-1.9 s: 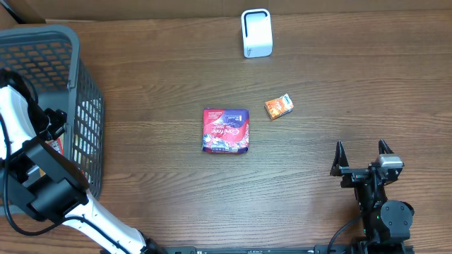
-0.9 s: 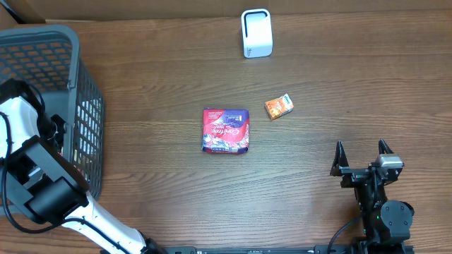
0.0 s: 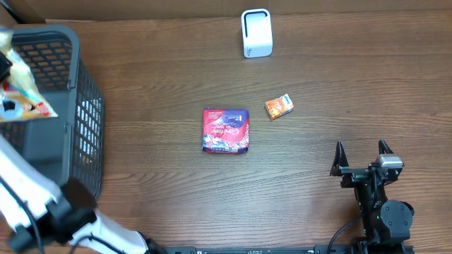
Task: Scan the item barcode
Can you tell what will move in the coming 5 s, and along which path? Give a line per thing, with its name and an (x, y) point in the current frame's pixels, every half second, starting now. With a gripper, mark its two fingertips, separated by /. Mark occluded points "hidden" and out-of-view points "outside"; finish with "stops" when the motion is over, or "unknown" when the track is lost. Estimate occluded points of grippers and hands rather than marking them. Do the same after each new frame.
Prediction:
yellow snack bag: (16, 83) (131, 62) (241, 83) (274, 127) (285, 144) stops
robot's left gripper: (4, 66)/(4, 66) (131, 51)/(131, 51) (246, 79)/(247, 79) (280, 115)/(281, 115) (283, 117)/(298, 117) (258, 73)/(286, 70) (77, 39)/(124, 18) outside (4, 136)/(21, 99) (37, 129)/(58, 100) (45, 145)/(69, 116)

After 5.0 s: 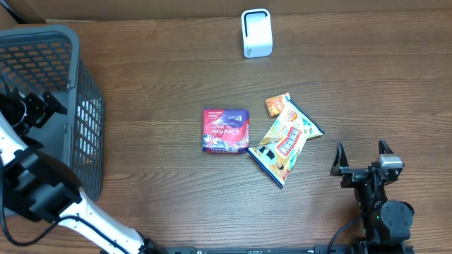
white tube with gold cap: hidden hidden hidden hidden hidden hidden hidden (69, 90) (156, 84) (244, 79) (279, 92)
robot's left gripper: (45, 145)/(69, 116) (52, 163)/(77, 132) (52, 146)/(71, 123) (75, 155)/(92, 134) (82, 151)/(97, 134) (85, 146)/(91, 139) (66, 126)/(68, 124) (25, 80)/(26, 79) (104, 42)/(104, 41) (243, 75)/(244, 74) (280, 118)/(281, 118)

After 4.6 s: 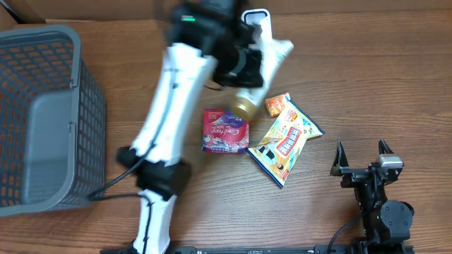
white tube with gold cap: (261, 78) (284, 96) (306, 114) (318, 105) stops
robot's left gripper: (258, 85)/(258, 85) (282, 121)/(283, 121) (299, 112)/(308, 113) (289, 107)/(309, 108) (239, 64)/(280, 66) (163, 66)/(212, 70) (123, 118)/(157, 111) (46, 144)/(85, 110) (92, 141)/(92, 141) (95, 153)/(95, 153) (82, 157)/(83, 157)

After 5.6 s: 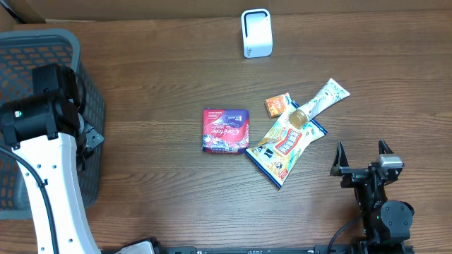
robot's left gripper: (75, 158)/(75, 158) (79, 129)/(81, 127) (154, 122)/(158, 120) (114, 134)/(114, 133) (77, 152)/(77, 152) (78, 157)/(78, 157) (70, 160)/(71, 160) (82, 135)/(83, 134) (134, 124)/(168, 107) (175, 122)/(212, 120) (169, 105)/(208, 102)

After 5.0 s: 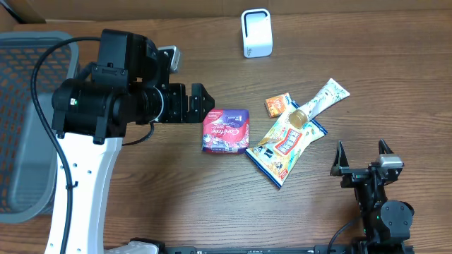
robot's left gripper: (169, 105)/(208, 102) (164, 99)/(203, 94) stops
robot's right gripper: (339, 143)/(378, 141) (321, 151)/(353, 135) (321, 167)/(353, 136) (314, 120)/(339, 99) (299, 97)/(312, 104) (288, 116)/(305, 126) (284, 106)/(291, 110) (297, 114)/(297, 114) (316, 120)/(316, 120) (329, 121)/(336, 124) (306, 120)/(312, 122)

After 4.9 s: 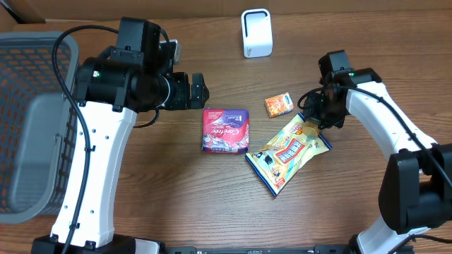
robot's left gripper: (165, 99)/(203, 94) (165, 99)/(203, 94) (165, 99)/(203, 94) (165, 99)/(203, 94) (165, 99)/(203, 94) (165, 99)/(203, 94) (165, 99)/(203, 94) (166, 98)/(204, 90) (186, 116)/(210, 109) (207, 131)/(222, 128) (217, 127)/(217, 127)
robot's right gripper: (307, 120)/(313, 122) (285, 107)/(310, 113) (245, 99)/(276, 102) (240, 97)/(269, 100) (233, 115)/(256, 118) (228, 122)/(249, 123) (244, 126)/(267, 128) (254, 107)/(284, 110) (284, 87)/(316, 96) (304, 72)/(340, 78) (316, 71)/(355, 74)

